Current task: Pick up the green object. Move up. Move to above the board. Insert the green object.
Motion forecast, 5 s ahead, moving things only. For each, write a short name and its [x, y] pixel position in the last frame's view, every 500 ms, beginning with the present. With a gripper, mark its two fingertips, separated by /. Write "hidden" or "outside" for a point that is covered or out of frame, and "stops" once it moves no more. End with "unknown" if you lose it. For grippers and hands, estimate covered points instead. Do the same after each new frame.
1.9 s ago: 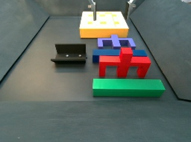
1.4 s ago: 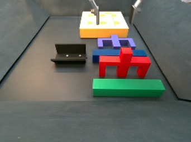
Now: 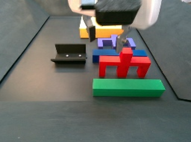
gripper: [92, 40]/[117, 50] [97, 48]/[117, 63] [104, 55]/[120, 73] [109, 57]/[121, 78] [109, 63]/[116, 85] [110, 69]/[115, 91] [111, 74]/[115, 95] [110, 77]/[112, 99] [109, 77]/[111, 99] [112, 77]/[114, 99] [113, 77]/[115, 99]

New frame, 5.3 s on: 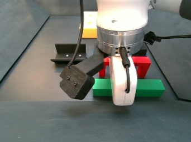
green rectangular block: [128, 88] [128, 88] [127, 88] [127, 88] [128, 87] [130, 77] [139, 34] hidden hidden hidden hidden
gripper: [113, 77]/[116, 99] [115, 77]/[118, 99] [114, 81]/[116, 91] [114, 81]/[115, 91] [115, 80]/[117, 90] [116, 69]/[118, 79] [124, 30]/[127, 39] outside outside outside outside

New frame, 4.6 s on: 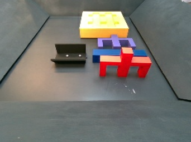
green rectangular block: hidden hidden hidden hidden hidden [106, 4] [107, 11] [110, 13] [111, 15] [111, 16] [111, 17]
gripper: outside outside outside outside outside [101, 3]/[109, 3] [103, 11]/[110, 11] [106, 14]/[113, 14] [107, 16]/[114, 16] [107, 16]/[114, 16] [106, 17]/[114, 17]

